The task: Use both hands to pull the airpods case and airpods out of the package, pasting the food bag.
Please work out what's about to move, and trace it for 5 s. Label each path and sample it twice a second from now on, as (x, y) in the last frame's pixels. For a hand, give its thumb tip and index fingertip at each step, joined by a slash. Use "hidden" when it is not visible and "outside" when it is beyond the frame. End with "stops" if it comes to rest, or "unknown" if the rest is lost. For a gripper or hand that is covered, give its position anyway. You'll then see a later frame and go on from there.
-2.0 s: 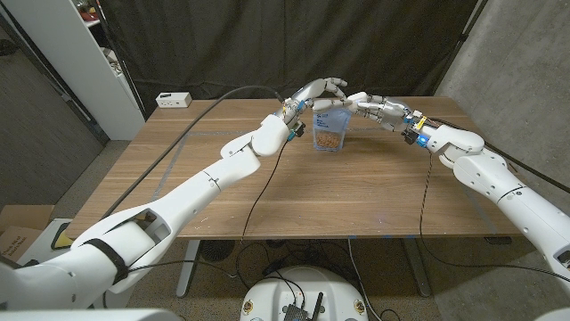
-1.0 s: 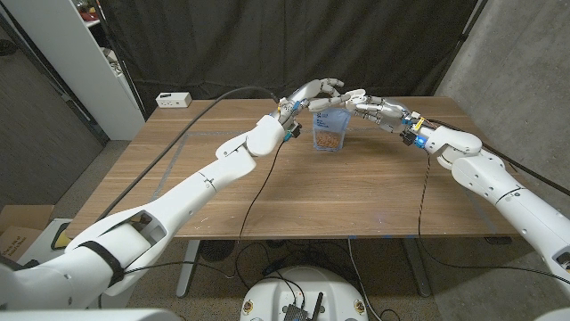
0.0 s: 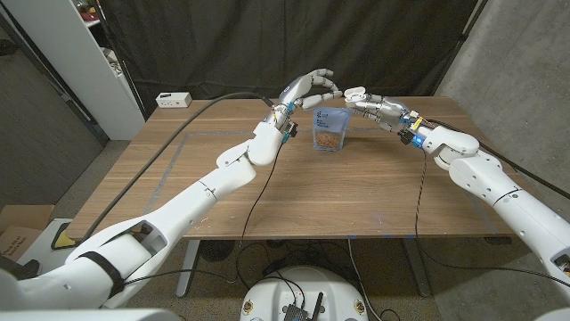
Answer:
left robot hand: (341, 94)/(338, 91) (345, 95)/(343, 89) (346, 95)/(346, 88) (348, 95)/(349, 87) (346, 95)/(347, 88) stops

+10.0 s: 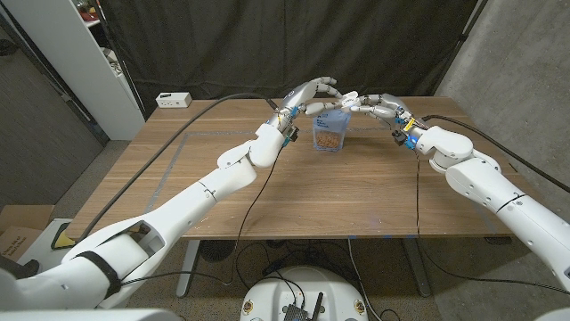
white earbud: (346, 102) (346, 102) (346, 103) (346, 103) (344, 100) (324, 118) (303, 136) (291, 147) hidden hidden hidden
left robot hand: (342, 105)/(342, 97) (343, 108)/(341, 99) (343, 108)/(342, 100) (344, 108)/(342, 100) (343, 103)/(341, 97) (338, 101)/(338, 96) (334, 98)/(335, 95) (333, 97)/(335, 95) (336, 99)/(338, 95) (339, 102)/(342, 95) (342, 102)/(345, 94)

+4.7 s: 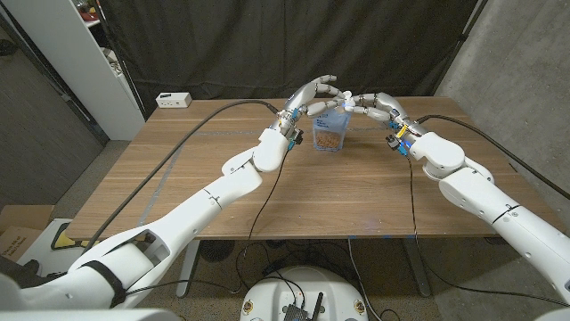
white earbud: (347, 97) (348, 97) (347, 96) (346, 96) (345, 96) (344, 97) (342, 99) (341, 98) (337, 96) (329, 101) (321, 112)
left robot hand: (340, 103)/(344, 95) (343, 101)/(346, 93) (345, 100)/(348, 92) (345, 100)/(347, 92) (343, 99)/(346, 92) (342, 100)/(344, 93) (340, 103)/(343, 95) (339, 99)/(344, 93) (335, 98)/(339, 93) (327, 102)/(330, 98) (320, 112)/(318, 108)

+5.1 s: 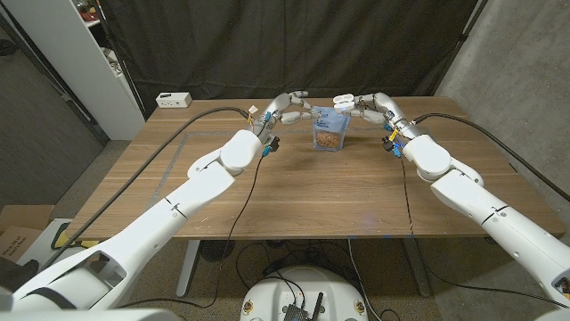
white earbud: (319, 115) (307, 136) (295, 152) (291, 162) stops
left robot hand: (318, 115)/(315, 111) (307, 133)/(305, 129) (296, 148)/(293, 144) (292, 158)/(292, 154) (290, 162)/(291, 159) (289, 163)/(291, 160) (292, 155)/(293, 151) (299, 142)/(297, 132) (309, 126)/(310, 111) (329, 115)/(326, 102) (339, 112)/(335, 101)

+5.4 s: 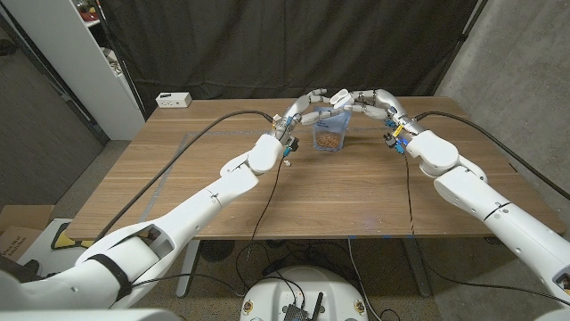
white AirPods case: (342, 100) (339, 101) (338, 103) (338, 103) (340, 103) (340, 104) (339, 104) (338, 104) (337, 105) (337, 108) (335, 111)
right robot hand: (344, 107)/(348, 95) (341, 105)/(346, 96) (338, 106)/(345, 99) (338, 105)/(344, 99) (340, 106)/(346, 99) (341, 106)/(346, 99) (340, 106)/(345, 99) (339, 106)/(344, 100) (338, 107)/(343, 101) (337, 110)/(342, 102) (335, 113)/(341, 105)

